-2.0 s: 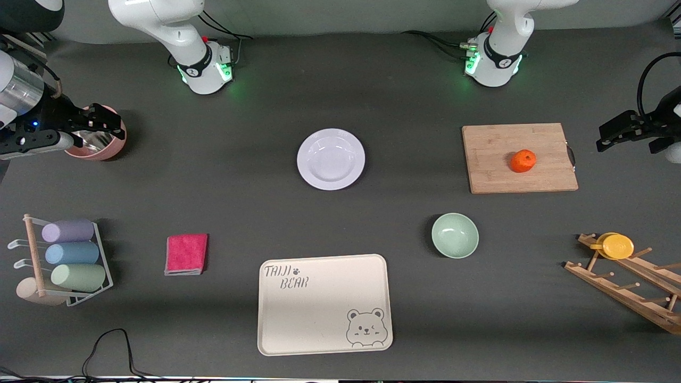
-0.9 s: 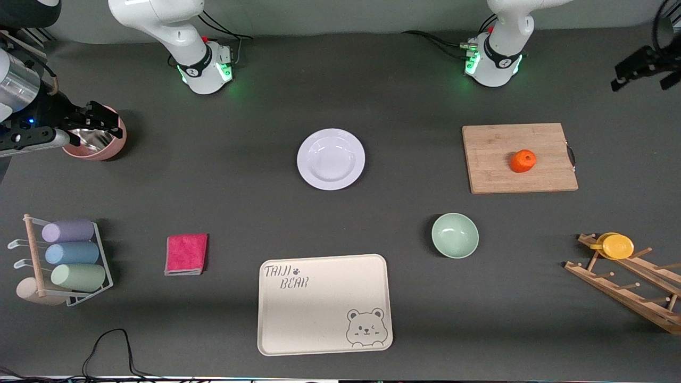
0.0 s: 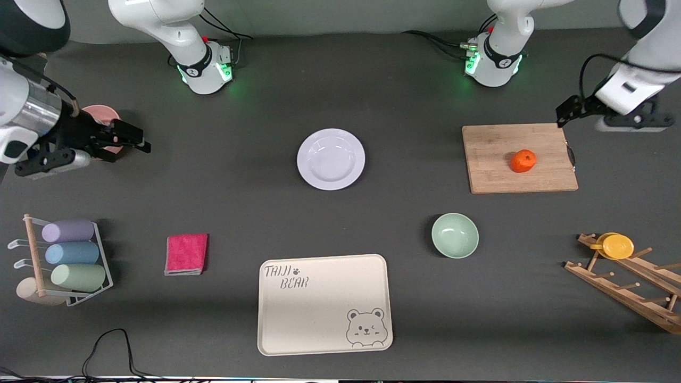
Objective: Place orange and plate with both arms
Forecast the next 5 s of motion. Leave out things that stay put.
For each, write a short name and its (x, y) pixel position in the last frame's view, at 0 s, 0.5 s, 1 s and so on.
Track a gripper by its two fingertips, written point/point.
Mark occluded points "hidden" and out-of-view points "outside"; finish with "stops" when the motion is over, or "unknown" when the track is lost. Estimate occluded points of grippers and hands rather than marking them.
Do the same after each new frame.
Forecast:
orange: (522, 161) (522, 161) (522, 161) (522, 161) (523, 162) (524, 163) (554, 158) (576, 156) (470, 150) (371, 137) (331, 141)
robot's left gripper: (559, 126)/(596, 126) (530, 154)/(561, 154) (514, 164)/(542, 164) (508, 166)/(536, 167) (509, 167)/(533, 168) (513, 168)/(532, 169) (545, 163)/(567, 164) (569, 163)/(594, 161) (453, 155)/(478, 152) (353, 143)/(375, 138) (316, 143)/(335, 139)
robot's right gripper: (118, 159)/(150, 150) (149, 165)/(175, 155) (175, 160)/(192, 151) (199, 162)/(203, 147) (211, 158)/(211, 143) (219, 156)/(220, 142) (233, 150)/(230, 136) (233, 150)/(231, 137) (234, 153)/(231, 140) (240, 153)/(238, 140) (246, 156)/(244, 144)

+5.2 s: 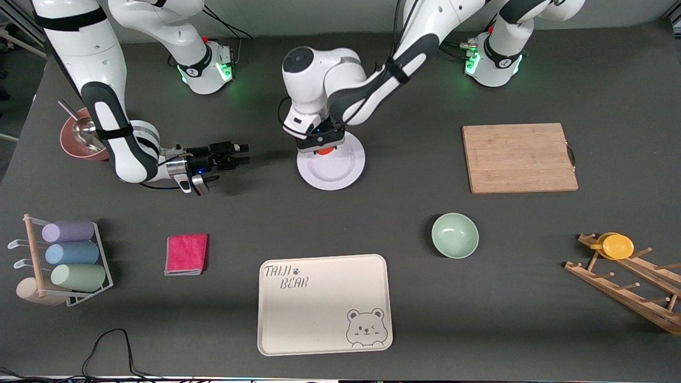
robot's left gripper: (315, 151)/(333, 147) (319, 163)/(336, 159) (321, 166)/(338, 162) (318, 167)/(344, 161) (334, 154)/(366, 146) (430, 149)/(470, 138) (526, 165)/(568, 154) (587, 166)/(632, 157) (604, 156)/(652, 152) (603, 153)/(652, 151) (598, 150)/(647, 149)
robot's right gripper: (250, 159)/(249, 148) (253, 164)/(253, 155) (261, 167)/(262, 157) (267, 166)/(268, 157) (279, 167)/(281, 157) (288, 171)/(290, 157) (295, 171)/(297, 157) (302, 169)/(304, 156) (309, 167)/(311, 155) (313, 162)/(313, 161) (313, 161)/(313, 160)

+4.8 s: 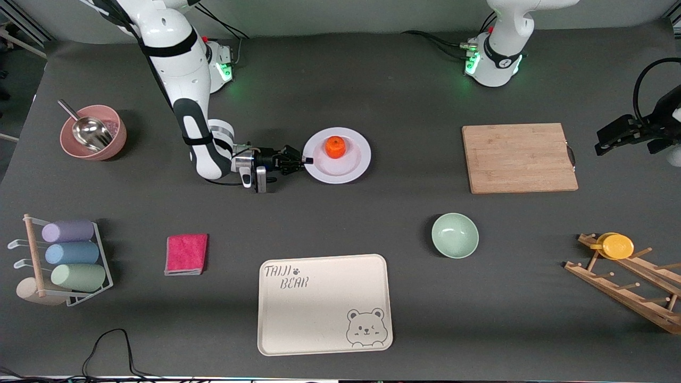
orange: (334, 147) (335, 147) (322, 157) (305, 179) (295, 209) (291, 246) (302, 277) (313, 283) (317, 287) stops
white plate: (337, 155) (337, 156) (324, 167) (307, 191) (296, 223) (291, 261) (302, 290) (313, 294) (318, 298) stops
robot's right gripper: (313, 162)/(313, 161) (313, 162)/(313, 162) (299, 174)/(299, 174) (277, 198)/(277, 197) (251, 223)/(251, 222) (253, 266)/(253, 266) (268, 293)/(268, 293) (283, 297)/(283, 297) (290, 299)/(290, 299) stops

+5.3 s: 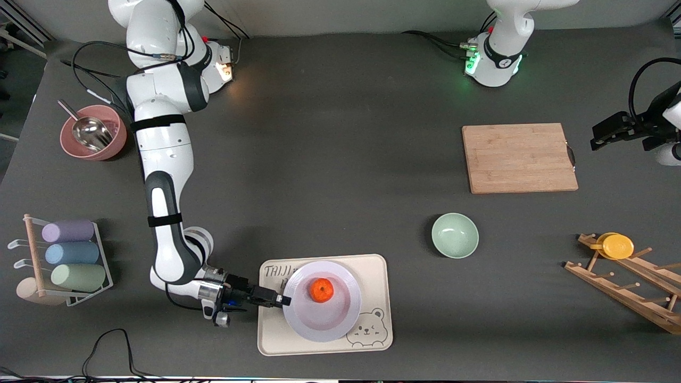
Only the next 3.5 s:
robot's right gripper: (288, 305)/(291, 302) (278, 307)/(285, 298) (247, 297)/(261, 286) (214, 260)/(235, 249) (161, 213)/(190, 200) (106, 170)/(140, 162) (94, 156)/(128, 151) (94, 147)/(130, 141)

